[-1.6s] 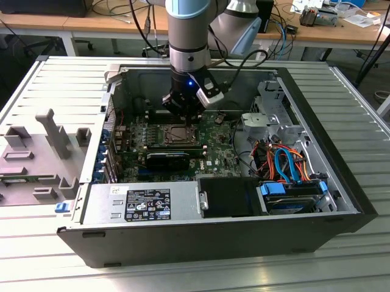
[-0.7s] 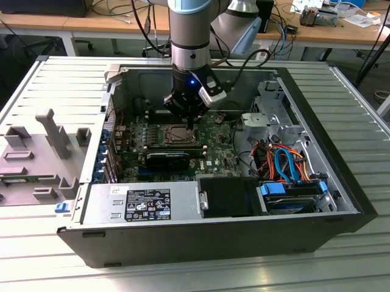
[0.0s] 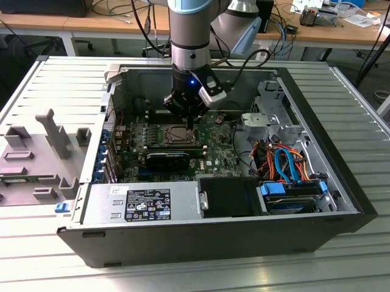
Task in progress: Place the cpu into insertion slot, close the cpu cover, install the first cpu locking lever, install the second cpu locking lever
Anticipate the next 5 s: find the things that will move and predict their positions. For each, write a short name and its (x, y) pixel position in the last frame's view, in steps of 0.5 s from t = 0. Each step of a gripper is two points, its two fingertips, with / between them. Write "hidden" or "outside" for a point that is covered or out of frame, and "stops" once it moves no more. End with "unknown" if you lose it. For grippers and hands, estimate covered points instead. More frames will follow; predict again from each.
gripper: (190, 128)/(190, 128) (190, 128)/(190, 128) (190, 129)/(190, 129) (190, 132)/(190, 132) (193, 134)/(193, 134) (195, 135)/(194, 135) (195, 137)/(195, 137) (196, 143)/(196, 143) (192, 144)/(192, 144) (181, 143)/(181, 143) (173, 144)/(173, 144)

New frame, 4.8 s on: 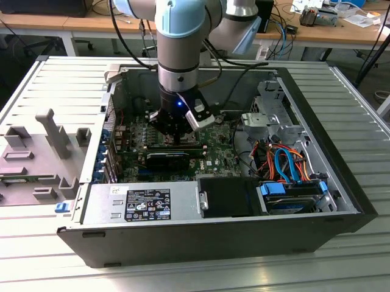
gripper: (176, 143)/(176, 143) (172, 145)/(171, 145) (170, 146)/(170, 146) (166, 146)/(166, 146) (163, 147)/(163, 147) (162, 147)/(162, 147) (162, 146)/(162, 146) (162, 145)/(161, 146) (162, 145)/(161, 145) stops

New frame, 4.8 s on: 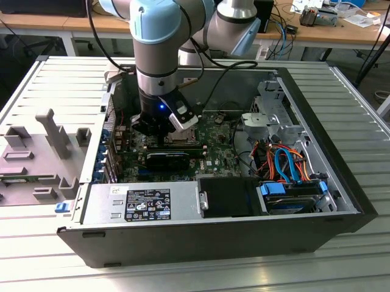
metal cpu locking lever: (165, 137) (167, 137) (170, 137) (172, 137) (175, 138) stops
gripper: (161, 143)/(161, 143) (161, 140)/(161, 140) (165, 139)/(165, 139) (171, 139)/(171, 139) (178, 139)/(177, 139) (186, 138)/(186, 138) (193, 138)/(192, 138) (194, 139)/(194, 139) (195, 142)/(195, 142) (196, 143)/(196, 143) (201, 143)/(201, 143)

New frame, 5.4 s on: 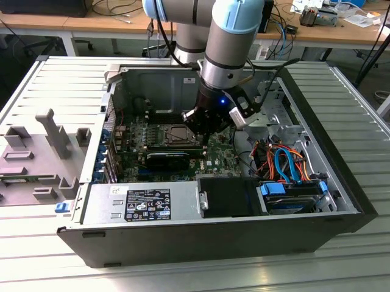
gripper: (203, 143)/(203, 143) (203, 143)/(203, 143) (200, 143)/(199, 143) (196, 144)/(196, 144) (194, 145)/(194, 145) (191, 145)/(191, 145) (186, 145)/(186, 145) (182, 145)/(182, 146) stops

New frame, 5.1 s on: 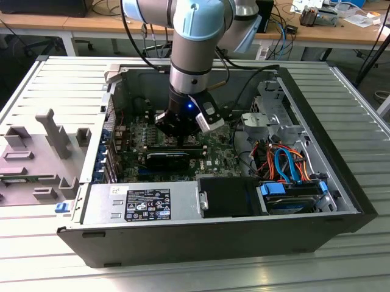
gripper: (180, 145)/(180, 145) (187, 145)/(187, 145) (191, 145)/(191, 145) (195, 145)/(195, 145) (195, 144)/(195, 144) (190, 143)/(189, 143) (187, 143)/(187, 143) (191, 143)/(191, 143) (193, 146)/(193, 146) stops

